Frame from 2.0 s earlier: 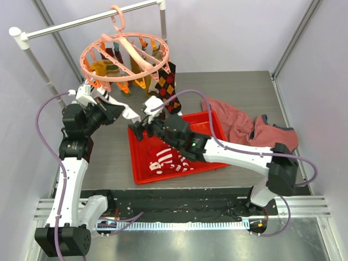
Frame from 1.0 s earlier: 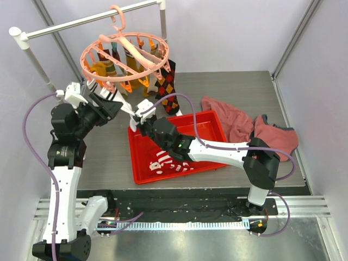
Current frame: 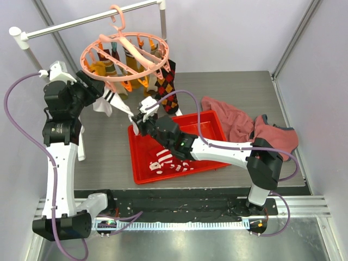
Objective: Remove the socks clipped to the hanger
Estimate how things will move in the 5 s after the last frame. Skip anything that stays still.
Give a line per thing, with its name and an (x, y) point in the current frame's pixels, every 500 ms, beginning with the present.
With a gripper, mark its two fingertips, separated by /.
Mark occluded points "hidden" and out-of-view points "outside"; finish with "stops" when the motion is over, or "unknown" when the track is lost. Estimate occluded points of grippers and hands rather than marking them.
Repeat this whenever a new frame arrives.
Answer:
white black-striped sock: (120, 104) (120, 103) (121, 105) (122, 107) (123, 105) (123, 102) (124, 104) (148, 138) (165, 150) stops
robot's left gripper: (91, 88)/(103, 81) (95, 84)/(104, 79) (100, 79)/(102, 78) (100, 80)/(100, 79) (90, 85)/(101, 79) (95, 81)/(104, 77) (97, 78)/(102, 76) (99, 76)/(99, 76) (93, 83)/(103, 78) (89, 100)/(103, 95) (89, 102)/(101, 97)
robot's right gripper: (134, 116)/(134, 116) (134, 116)/(134, 116) (133, 117)/(133, 117) (135, 117)/(135, 117) (138, 115)/(138, 115) (138, 115)/(138, 115) (138, 116)/(138, 116) (141, 120)/(141, 120) (175, 151)/(180, 148) (181, 148)/(196, 141) (184, 146)/(199, 139)

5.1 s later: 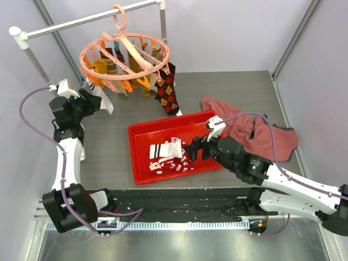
white black-striped sock: (100, 97) (98, 96) (98, 95) (98, 95) (99, 95) (106, 99) (112, 104) (112, 106) (113, 107) stops
robot's left gripper: (92, 101)/(100, 97) (94, 97)/(95, 97) (98, 102)/(98, 102) (90, 106)/(100, 100) (90, 98)/(100, 93) (107, 93)/(107, 93) (111, 102)/(111, 101) (115, 108)/(116, 108) (107, 109)/(112, 105) (83, 90)/(90, 82) (84, 78)/(89, 72)
robot's right gripper: (184, 146)/(199, 139) (182, 143)/(197, 135) (172, 132)/(187, 125) (172, 128)/(187, 121) (174, 127)/(190, 120) (168, 129)/(182, 120) (136, 118)/(151, 106) (117, 123)/(130, 110) (118, 113)/(119, 113) stops

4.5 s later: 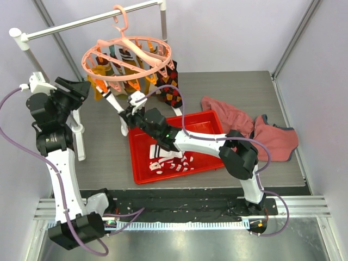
white black-striped sock: (115, 108) (115, 108) (114, 108) (114, 109) (114, 109) (115, 109) (123, 116) (152, 139) (171, 152) stops
robot's left gripper: (82, 89)/(89, 81) (84, 77)/(89, 72) (85, 78)/(90, 75) (87, 82)/(93, 77) (90, 77)/(94, 74) (92, 74)/(93, 73) (90, 72)/(90, 71) (78, 77)/(85, 70) (61, 88)/(74, 72) (100, 106)/(113, 99) (124, 128)/(135, 129)
robot's right gripper: (121, 112)/(121, 112) (119, 113)/(119, 113) (119, 113)/(119, 113) (118, 113)/(119, 113) (118, 114)/(118, 114) (117, 114)/(118, 114) (123, 116)/(123, 116) (150, 128)/(150, 128) (173, 146)/(191, 139) (192, 132)/(213, 127) (206, 129)/(227, 126)

